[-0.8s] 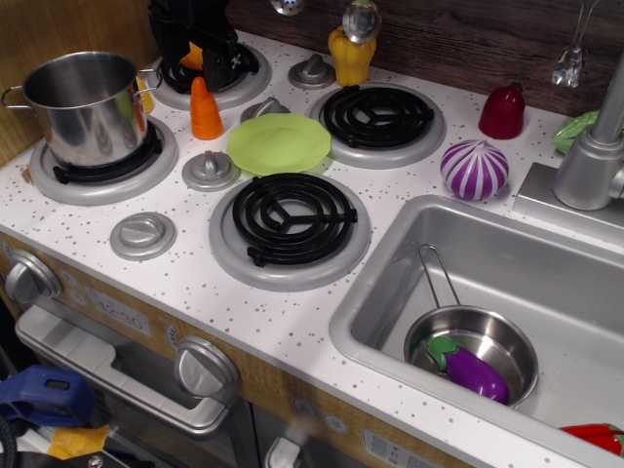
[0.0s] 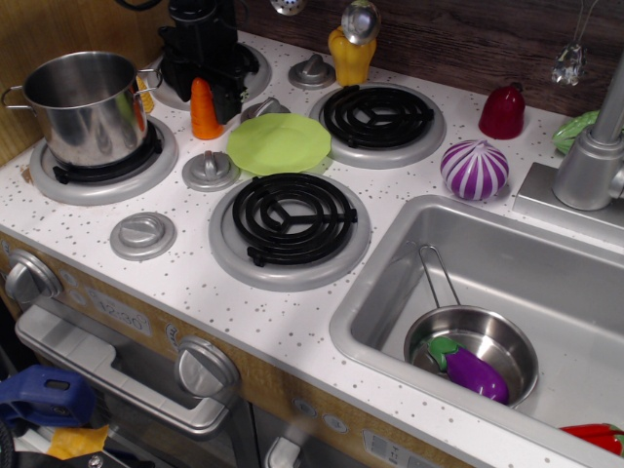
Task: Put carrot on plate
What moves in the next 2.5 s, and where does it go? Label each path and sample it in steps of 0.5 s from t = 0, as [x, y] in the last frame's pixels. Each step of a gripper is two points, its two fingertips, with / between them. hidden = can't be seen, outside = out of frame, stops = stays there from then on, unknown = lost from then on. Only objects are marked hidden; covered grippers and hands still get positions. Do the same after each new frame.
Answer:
orange toy carrot: [205, 111] [202, 114] [213, 91] [254, 80] [270, 96] [281, 113]
black robot gripper: [183, 100]/[223, 123] [183, 108]/[209, 122] [195, 85]/[223, 97] [236, 74]/[265, 84] [251, 90]/[282, 100] [262, 109]/[294, 119]

